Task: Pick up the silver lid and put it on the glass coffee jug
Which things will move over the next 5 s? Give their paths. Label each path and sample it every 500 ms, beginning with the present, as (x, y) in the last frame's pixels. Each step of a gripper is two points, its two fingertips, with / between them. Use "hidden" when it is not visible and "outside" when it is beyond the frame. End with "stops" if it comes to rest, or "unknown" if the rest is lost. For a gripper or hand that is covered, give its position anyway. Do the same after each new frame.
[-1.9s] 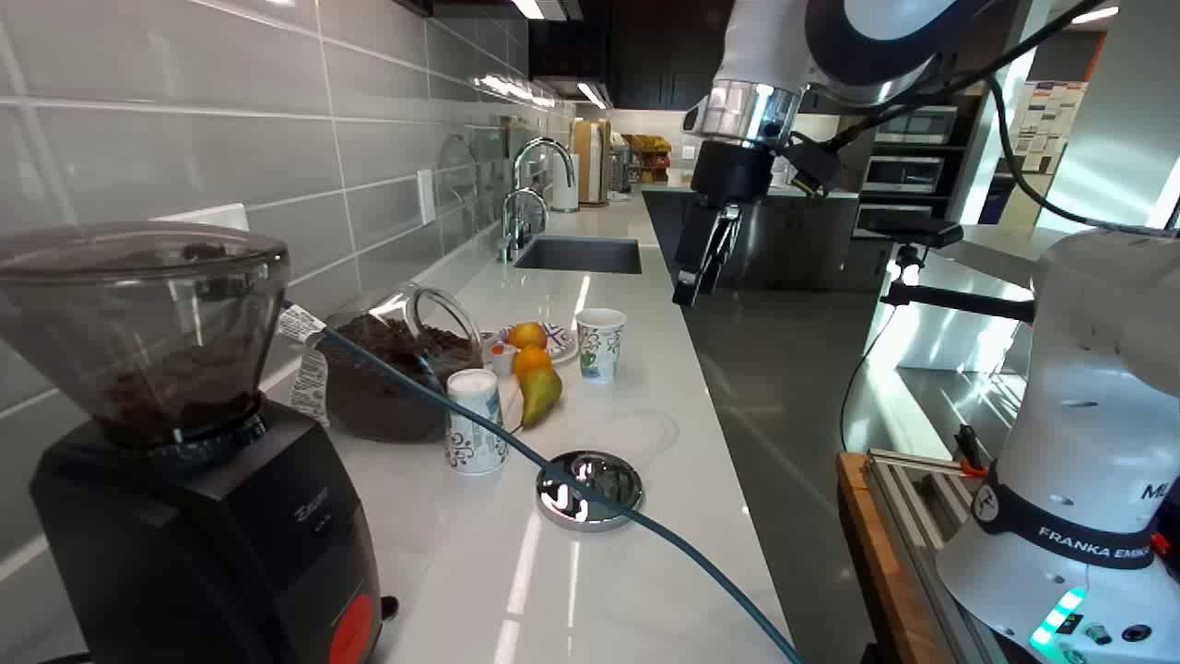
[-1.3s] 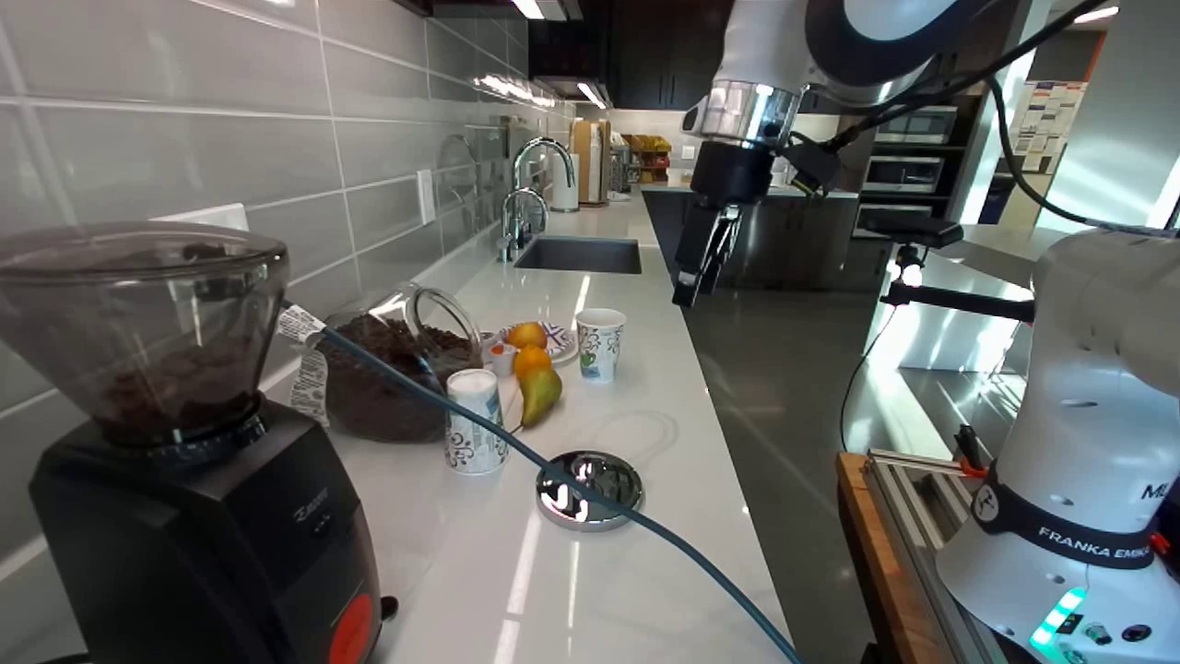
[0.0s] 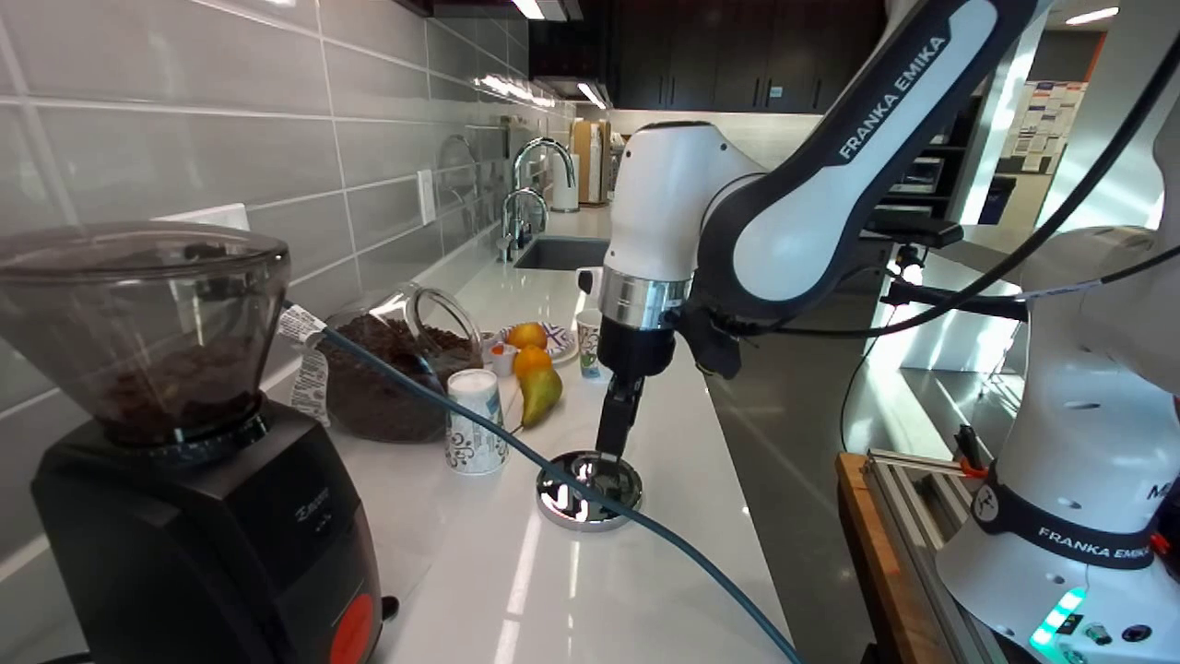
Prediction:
round silver lid: (590, 491) (590, 491) (590, 491) (589, 492) (588, 492) (592, 494) (582, 493) (557, 439) (511, 328) (500, 285) (482, 287)
gripper: (620, 429)/(606, 471) (614, 433)/(600, 476) (596, 436)/(581, 479) (584, 452)/(570, 489) (582, 467)/(571, 494) (597, 466)/(582, 502) (586, 468)/(577, 491) (565, 423)/(554, 444) (524, 314)/(506, 321) (516, 274)/(497, 276) (488, 278)/(468, 282)

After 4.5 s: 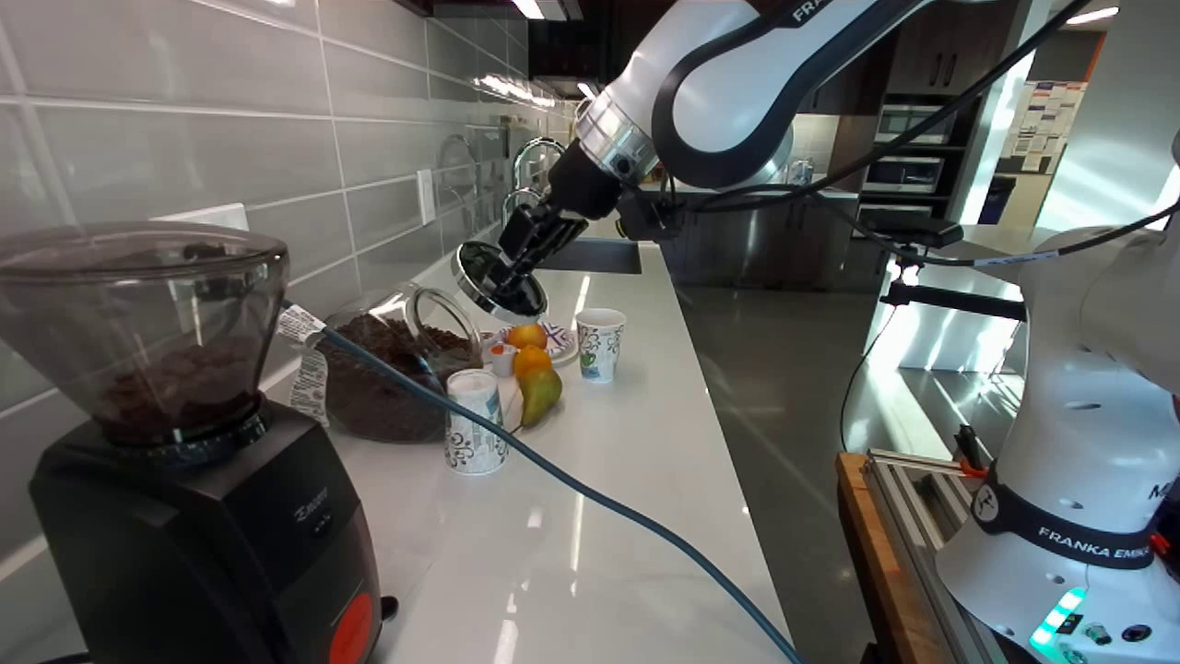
round silver lid: (500, 282) (481, 287) (463, 291) (452, 297) (448, 302) (443, 308) (445, 312) (447, 315) stops
gripper: (516, 274)/(497, 277) (486, 278)/(466, 282) (475, 280)/(455, 286) (468, 284)/(450, 292) (460, 286)/(442, 294) (456, 294)/(440, 304) (460, 298)/(445, 309) (463, 303)/(449, 314) stops

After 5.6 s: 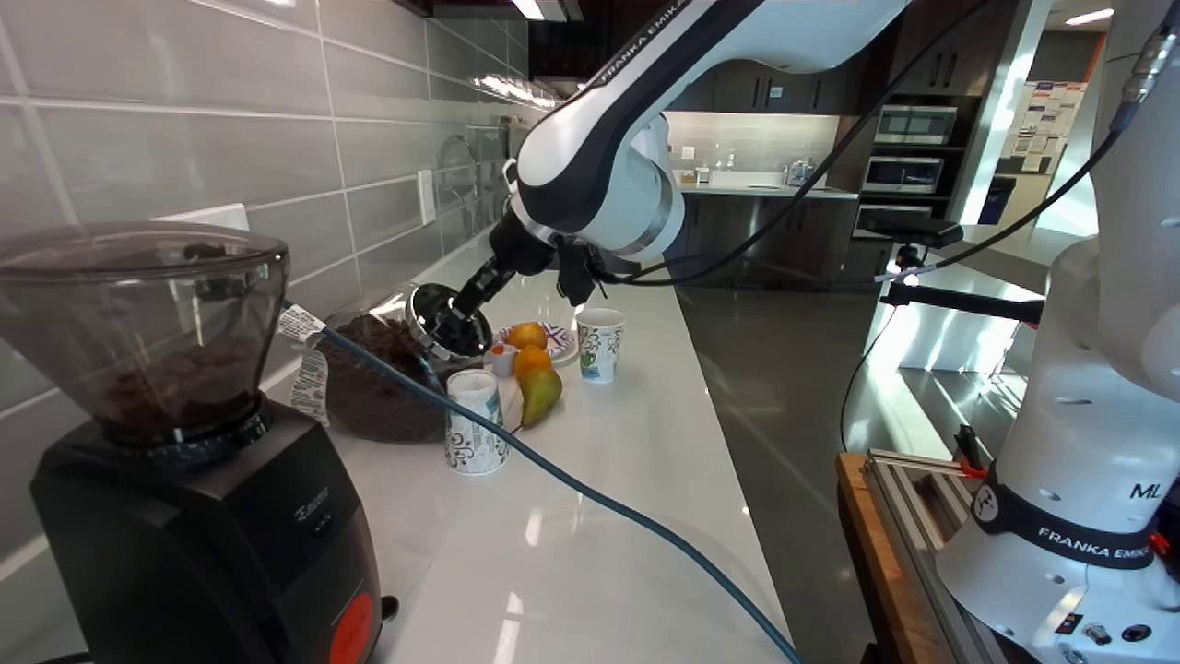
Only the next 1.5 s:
gripper: (463, 312)/(449, 324) (460, 317)/(447, 329) (477, 303)/(453, 326) (550, 312)/(526, 332)

